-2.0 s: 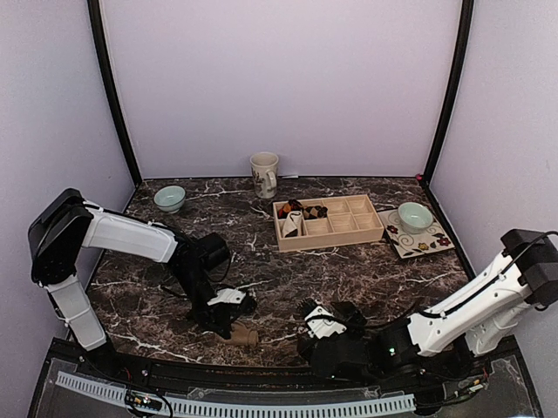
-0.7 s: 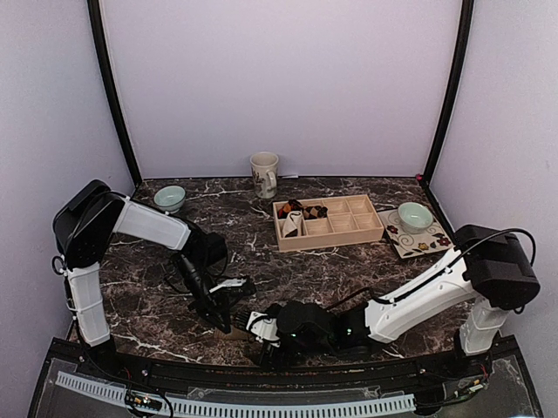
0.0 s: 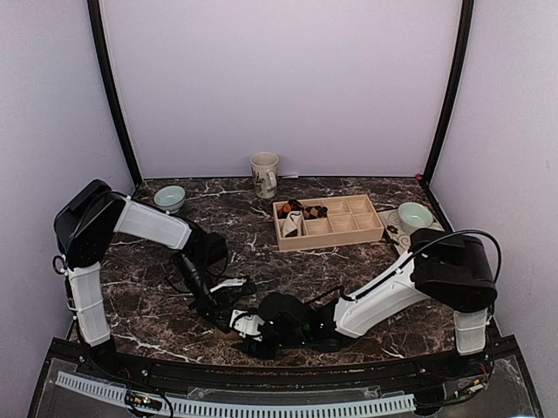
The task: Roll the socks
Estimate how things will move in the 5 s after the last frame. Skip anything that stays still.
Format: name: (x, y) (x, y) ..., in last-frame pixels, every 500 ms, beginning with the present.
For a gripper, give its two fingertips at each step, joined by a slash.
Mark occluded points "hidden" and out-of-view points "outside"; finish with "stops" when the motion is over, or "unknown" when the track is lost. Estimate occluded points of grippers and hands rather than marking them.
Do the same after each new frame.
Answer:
tan rolled sock: hidden (237, 330) (233, 310) (217, 271) (210, 262) (212, 252) (211, 249) (210, 245) (211, 234) (216, 216) (219, 203)
robot's left gripper: (228, 329)/(228, 330) (225, 315)/(220, 325) (197, 238)/(194, 265) (208, 236)/(201, 269) (207, 234)/(201, 264) (205, 236)/(202, 251) (202, 237)/(200, 245) (203, 233)/(203, 235) (204, 212)/(204, 218) (221, 223)/(221, 226) (223, 215)/(221, 217)
robot's right gripper: (233, 345)/(239, 323) (232, 333)/(233, 331) (238, 318)/(239, 317) (216, 259)/(218, 259) (211, 255)/(212, 256) (203, 248)/(205, 249) (203, 248)/(204, 249) (199, 246)/(201, 247) (218, 195)/(240, 199) (250, 208)/(266, 194) (218, 205)/(230, 190)

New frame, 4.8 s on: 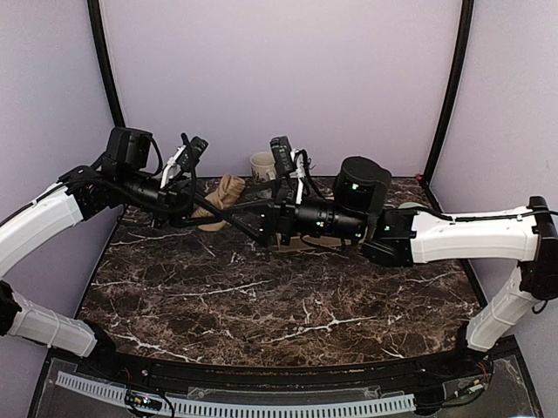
tan rolled sock: (220, 203) (219, 203) (228, 206) (281, 214) (316, 221) (317, 223) (316, 224) hidden hidden (313, 221) (313, 221)
robot's left gripper: (224, 214)/(223, 216) (223, 216)/(221, 218) (226, 209)/(218, 223) (197, 195)/(204, 211) (174, 214)/(190, 226) (171, 213)/(188, 227) (162, 208)/(180, 221) (161, 206)/(179, 218) (157, 203)/(176, 215) (148, 193)/(170, 204) (136, 201)/(161, 209)
robot's right gripper: (224, 212)/(237, 195) (209, 199)/(217, 190) (220, 203)/(222, 201) (305, 180)/(307, 180) (316, 203)/(318, 203) (314, 209)/(316, 209) (318, 210)/(320, 209) (322, 212)/(324, 212) (310, 219)/(314, 217) (301, 211)/(331, 199) (361, 180)/(397, 178)

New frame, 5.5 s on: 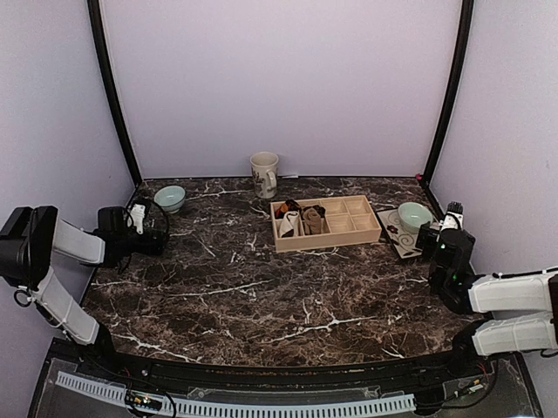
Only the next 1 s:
robot's right gripper: (429, 222)/(462, 230) (433, 219)/(464, 226) (429, 210)/(458, 216)

